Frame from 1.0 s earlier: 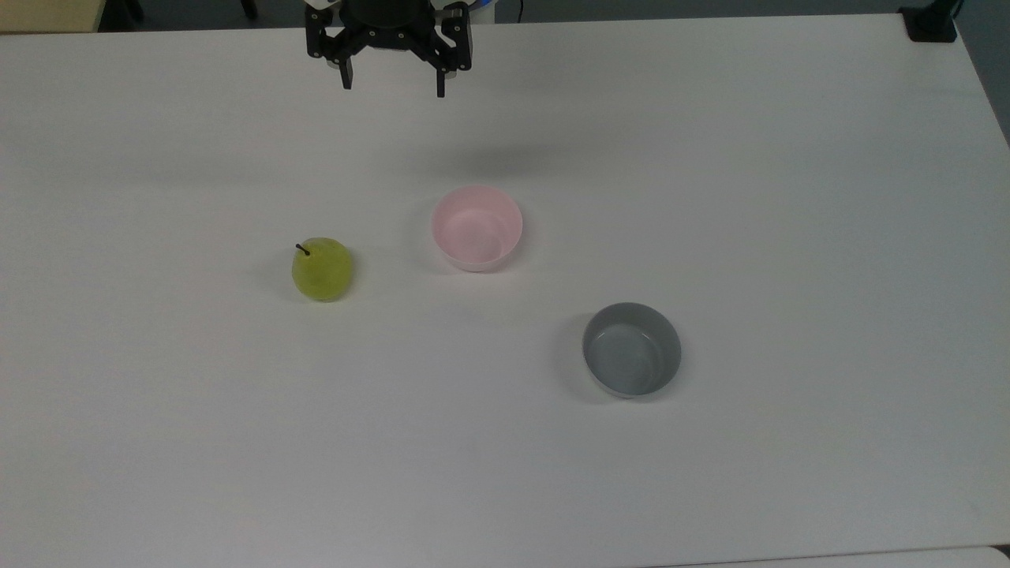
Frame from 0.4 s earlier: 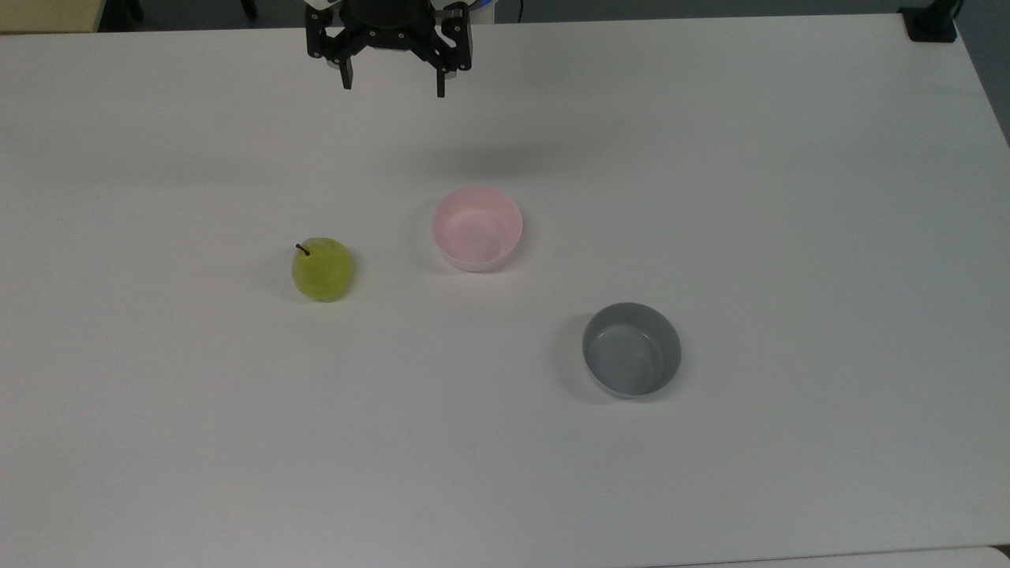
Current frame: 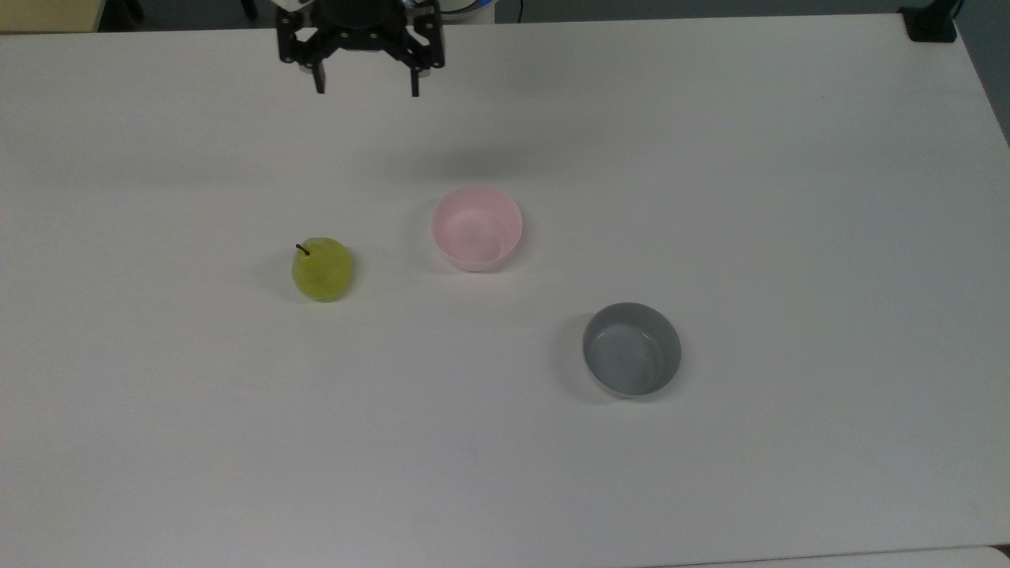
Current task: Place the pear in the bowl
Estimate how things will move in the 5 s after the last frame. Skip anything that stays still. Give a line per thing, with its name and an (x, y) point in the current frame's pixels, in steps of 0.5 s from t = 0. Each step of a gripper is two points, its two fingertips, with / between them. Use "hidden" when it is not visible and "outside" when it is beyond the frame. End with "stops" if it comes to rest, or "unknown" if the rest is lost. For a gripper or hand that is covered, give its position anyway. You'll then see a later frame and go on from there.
green pear: (322, 270) (322, 270) (322, 270) (322, 270) (320, 269) (310, 250) (325, 191) (435, 177) (464, 204) (467, 215) (472, 220)
gripper: (322, 90)/(407, 91) (273, 138)/(355, 138) (276, 207)/(352, 206) (285, 254)/(356, 252) (299, 268)/(348, 267) (285, 256)/(336, 256) (290, 178)/(347, 177) (423, 174)/(476, 167) (443, 203)/(492, 194) (446, 215)/(493, 206) (446, 219)/(511, 206)

